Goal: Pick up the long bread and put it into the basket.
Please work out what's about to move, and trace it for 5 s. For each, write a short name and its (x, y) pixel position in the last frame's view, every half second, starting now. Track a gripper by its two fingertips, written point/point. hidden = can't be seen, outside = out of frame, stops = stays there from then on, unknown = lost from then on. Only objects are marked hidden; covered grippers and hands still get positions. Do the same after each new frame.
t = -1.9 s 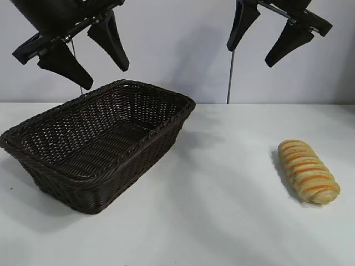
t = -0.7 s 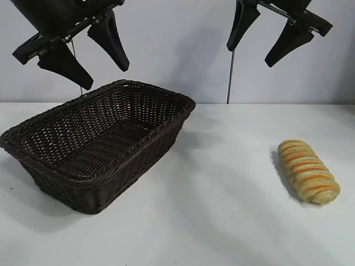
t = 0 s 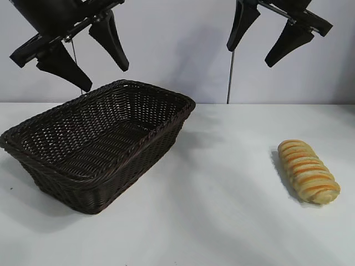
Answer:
dark wicker basket: (100, 144) (100, 144) (100, 144) (100, 144) (100, 144) (100, 144) (100, 144) (100, 144) (104, 143) (110, 141) (117, 132)
left gripper: (88, 91)/(125, 70) (69, 99)/(111, 78) (30, 125)/(79, 98) (9, 139)/(52, 105) (11, 152)/(52, 117) (17, 166)/(56, 132) (22, 181)/(61, 147) (35, 192)/(66, 164) (51, 183)/(57, 171) (52, 179)/(57, 167) (50, 163)/(56, 153)

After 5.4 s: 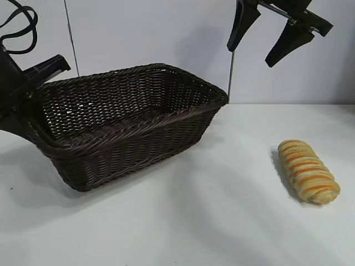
dark wicker basket: (123, 125) (142, 134) (151, 140) (156, 147) (156, 154) stops
left gripper: (49, 151)/(56, 141) (60, 141)/(69, 137) (71, 139)/(80, 136) (79, 144)/(88, 141) (77, 151)/(93, 148) (66, 148)/(100, 146) (61, 139)/(101, 136) (59, 107)/(97, 96) (61, 85)/(97, 69) (67, 84)/(103, 66) (74, 84)/(109, 63)

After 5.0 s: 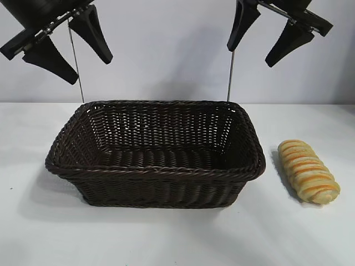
long striped bread: (308, 172) (308, 172) (308, 172) (308, 172) (308, 172) (308, 172) (307, 171) (310, 163) (318, 136) (322, 92) (297, 80)
right gripper: (230, 50)/(269, 66) (265, 62)/(307, 66) (283, 65)/(326, 66) (291, 102)/(336, 104) (295, 141)/(341, 142) (292, 157)/(336, 157) (292, 165)/(325, 163) (297, 160)/(320, 157) (307, 132)/(326, 129) (310, 88)/(330, 85) (284, 75)/(305, 72)

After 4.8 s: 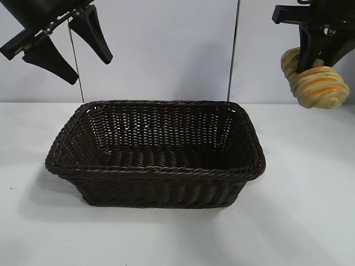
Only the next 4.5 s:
long striped bread: (314, 78) (262, 84) (228, 106) (193, 129) (185, 139) (182, 146) (181, 152) stops
right gripper: (301, 74)/(322, 70) (248, 78)/(271, 75) (216, 101)/(238, 98) (183, 124)/(204, 120) (179, 119)/(207, 117) (181, 108)/(219, 108) (192, 91)/(237, 94) (232, 56)/(277, 62) (238, 55)/(284, 62) (238, 54)/(283, 62)

